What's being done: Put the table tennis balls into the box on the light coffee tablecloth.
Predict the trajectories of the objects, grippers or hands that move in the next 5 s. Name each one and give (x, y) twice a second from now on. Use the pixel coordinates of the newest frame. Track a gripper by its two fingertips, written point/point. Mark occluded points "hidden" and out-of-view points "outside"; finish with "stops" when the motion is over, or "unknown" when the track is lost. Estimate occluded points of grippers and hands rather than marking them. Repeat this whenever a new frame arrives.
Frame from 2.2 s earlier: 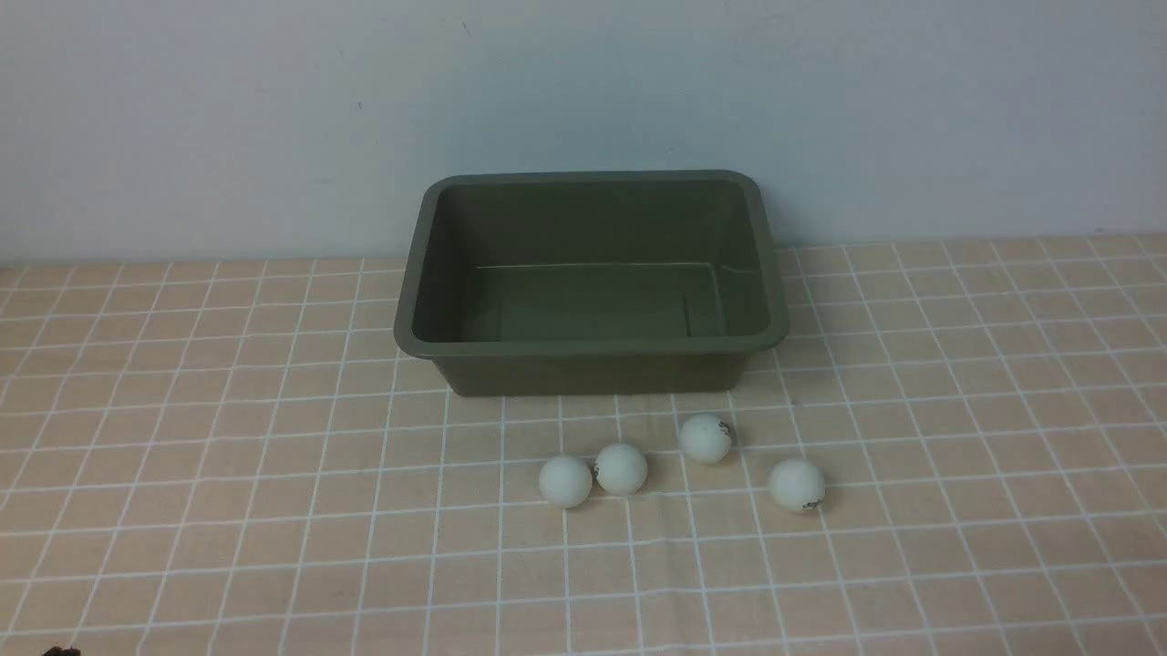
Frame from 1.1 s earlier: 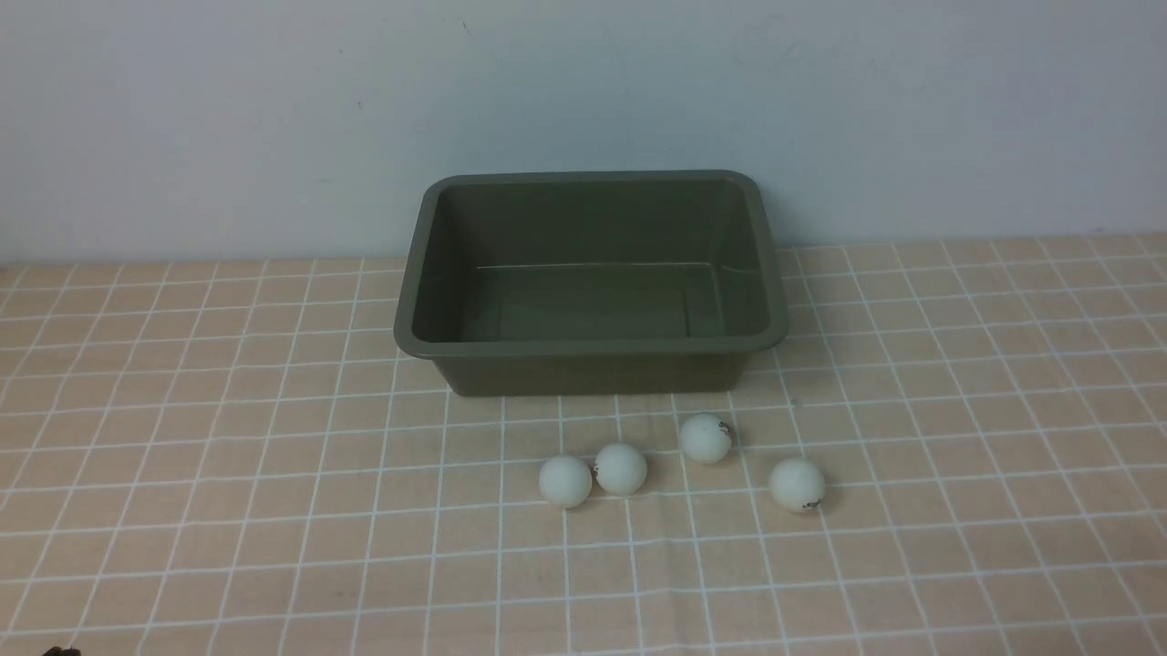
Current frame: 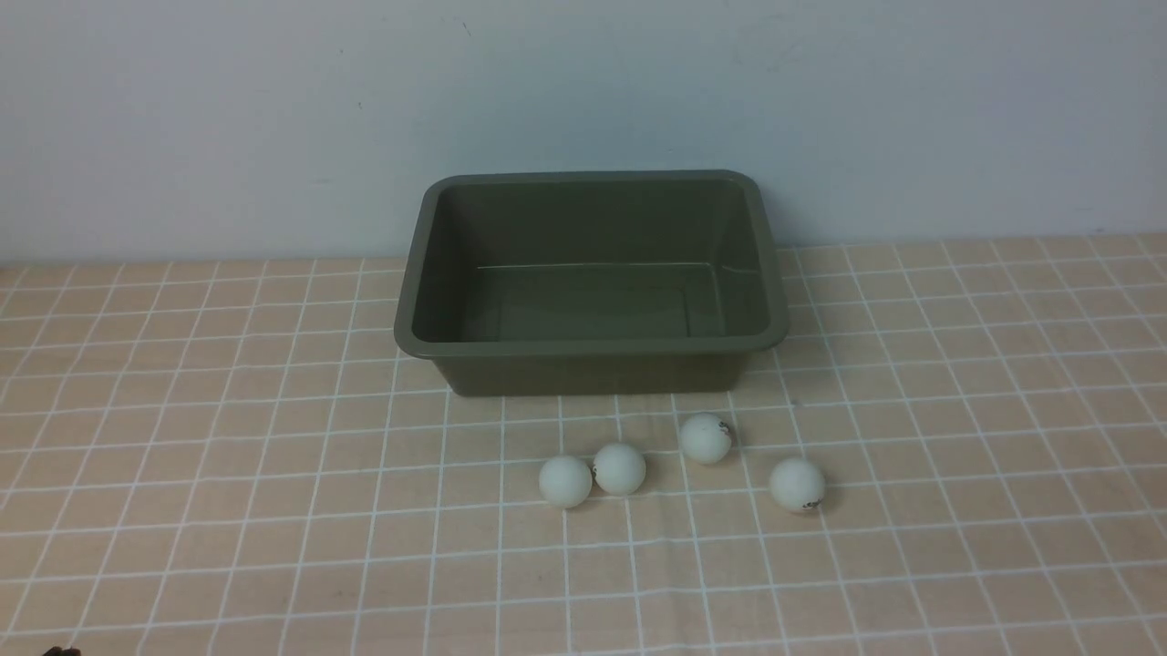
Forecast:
white table tennis ball: (565, 481) (565, 481) (565, 481) (565, 481) (565, 481) (565, 481) hidden (565, 481) (598, 368) hidden hidden
robot's left gripper: outside (37, 566)/(37, 566) (171, 545)/(171, 545) (365, 435)/(379, 445) (465, 416)/(503, 444) (520, 470)/(553, 506) (557, 449)/(584, 495) (557, 464)/(582, 514) (568, 376)/(591, 424) (534, 212)/(570, 237) (566, 186)/(606, 210)

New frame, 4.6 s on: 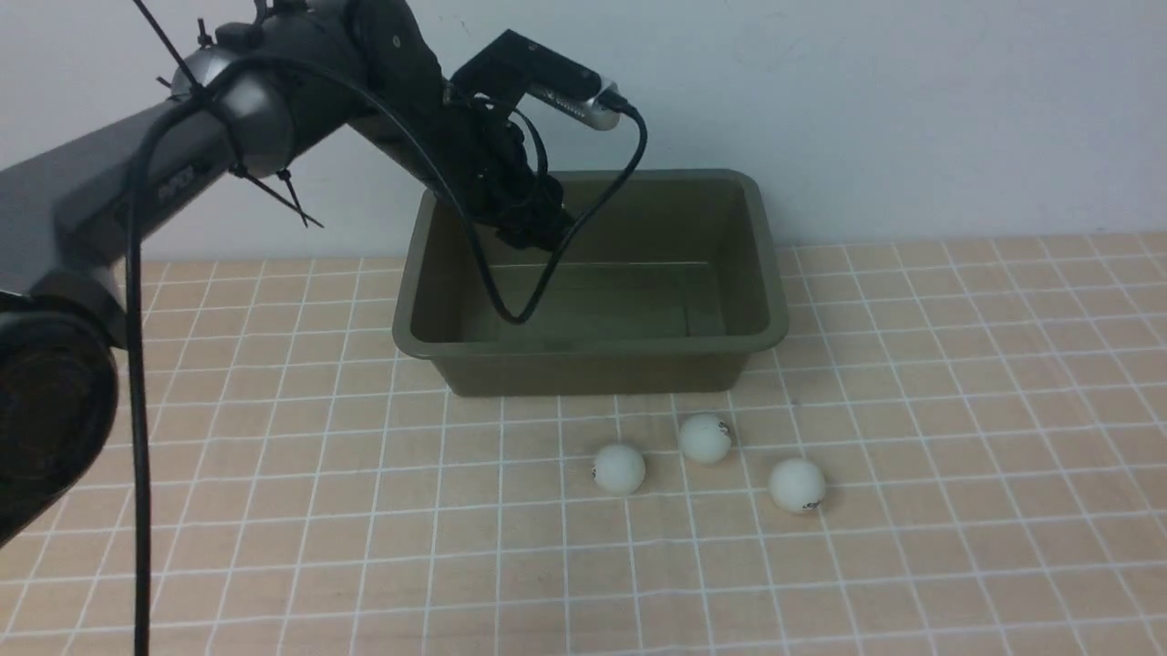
white table tennis ball: (620, 468) (620, 468) (620, 468) hidden (616, 466) (669, 384) hidden (478, 306) (488, 296) (488, 319) (488, 343)
robot's left gripper: (523, 214)/(562, 239) (587, 185)/(617, 203) (593, 470)/(593, 471) (599, 466)/(634, 511) (608, 443)/(664, 478) (607, 464)/(646, 494) (577, 261)/(615, 282) (440, 231)/(490, 239) (390, 40)/(390, 40) (297, 105)/(297, 105) (313, 105)/(313, 105)
robot's right gripper: outside outside outside outside outside outside outside outside outside (983, 445)/(984, 445) (820, 436)/(820, 435)

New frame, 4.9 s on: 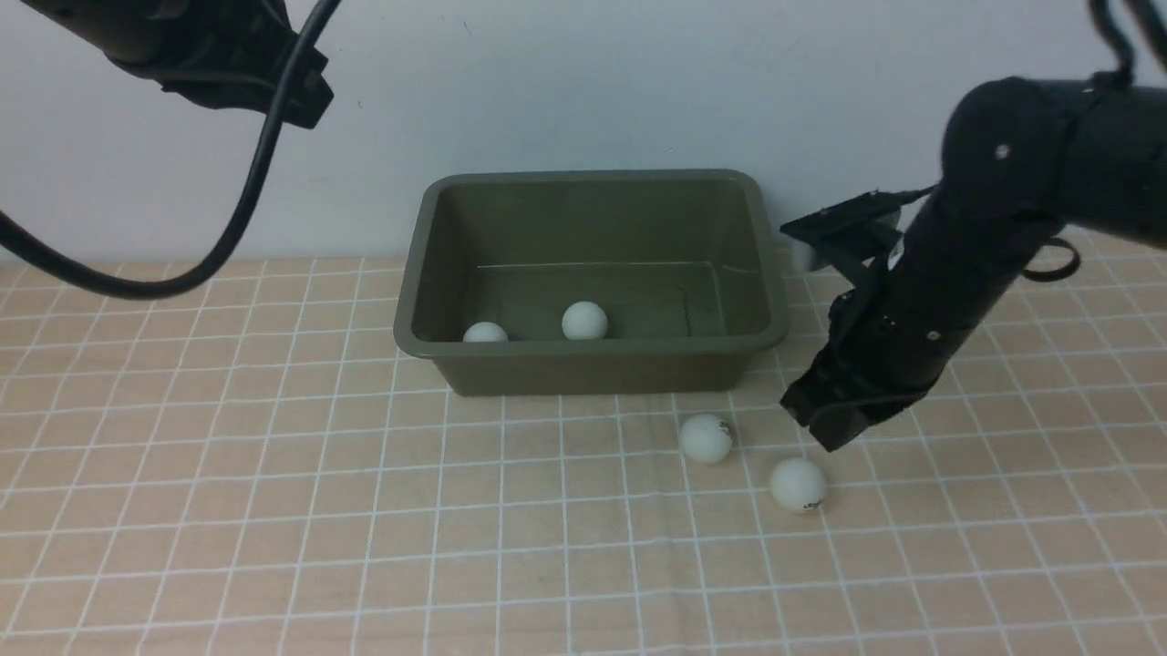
white table tennis ball: (485, 343) (511, 349) (536, 355) stops
white table tennis ball: (797, 485) (797, 485) (797, 485) (797, 485) (797, 485) (797, 485) (760, 394) (717, 297) (666, 307) (625, 279) (611, 268)
robot's right gripper: (827, 438)/(828, 438) (799, 395)/(804, 393) (901, 416)/(907, 412) (832, 455)/(845, 446) (784, 499)/(839, 463) (775, 496)/(825, 466) (797, 456)/(831, 434) (708, 300)/(738, 280) (662, 233)/(708, 207) (787, 108)/(790, 107) (778, 455)/(778, 454)

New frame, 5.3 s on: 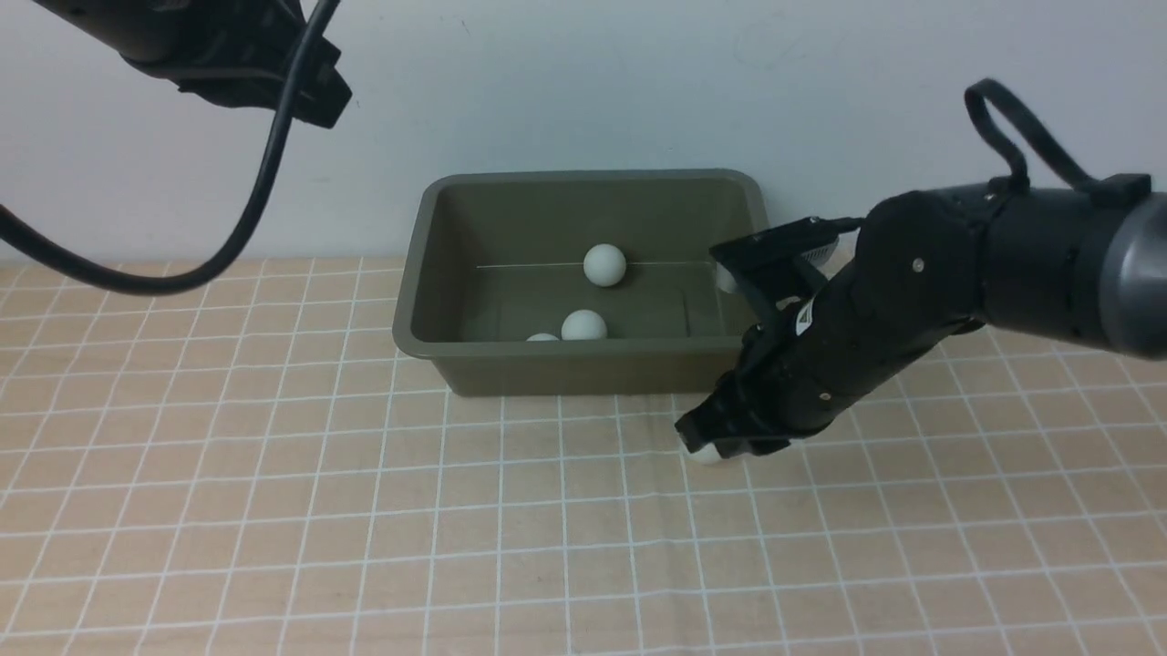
white table tennis ball: (604, 264) (631, 263) (661, 261) (662, 261) (645, 264) (629, 267) stops
white table tennis ball: (706, 439) hidden hidden hidden hidden (651, 312) (656, 302) (658, 300) (656, 305) stops
robot's left gripper: (331, 104)/(331, 104) (331, 104)/(331, 104) (331, 104)/(331, 104) (331, 104)/(331, 104) (332, 104)/(332, 104) (337, 103)/(337, 103) (339, 103)/(339, 103) (339, 103)/(339, 103) (339, 103)/(339, 103) (356, 101)/(356, 101) (392, 86)/(392, 86)
robot's right gripper: (726, 442)/(734, 438) (689, 436)/(737, 417) (670, 449)/(727, 427) (735, 437)/(776, 413) (631, 264)/(668, 243) (612, 238)/(667, 214) outside (1145, 10)/(1146, 10) outside outside outside

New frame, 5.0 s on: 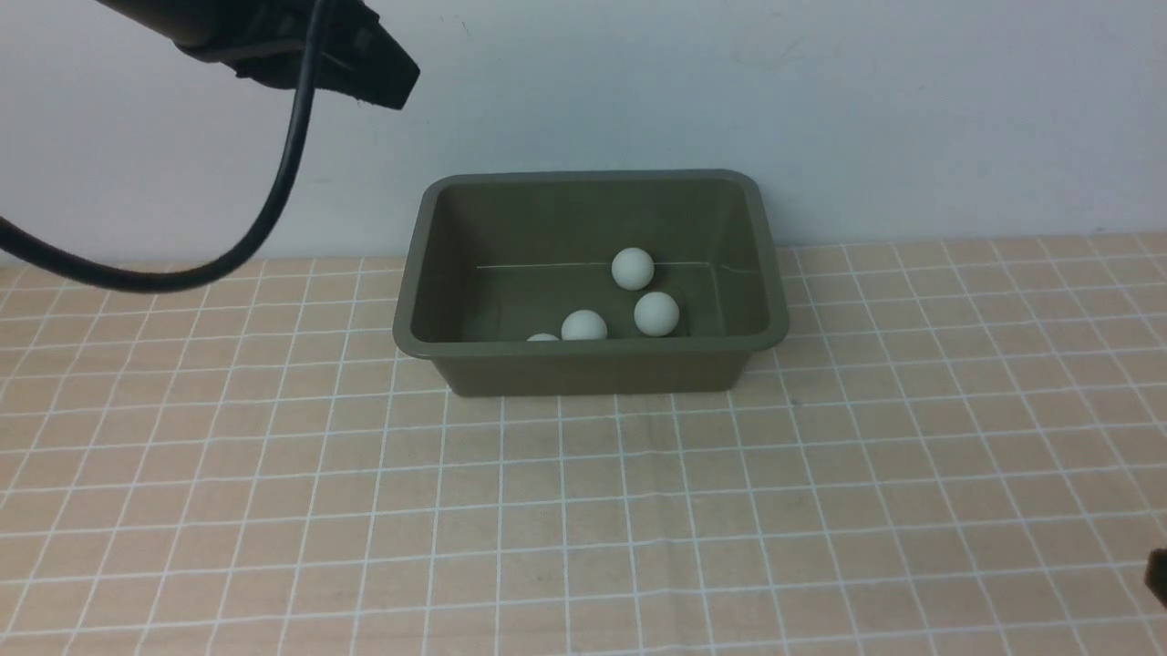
robot's left gripper: (399, 83)/(399, 83) (438, 41)/(438, 41) (289, 103)/(289, 103) outside outside outside outside stops

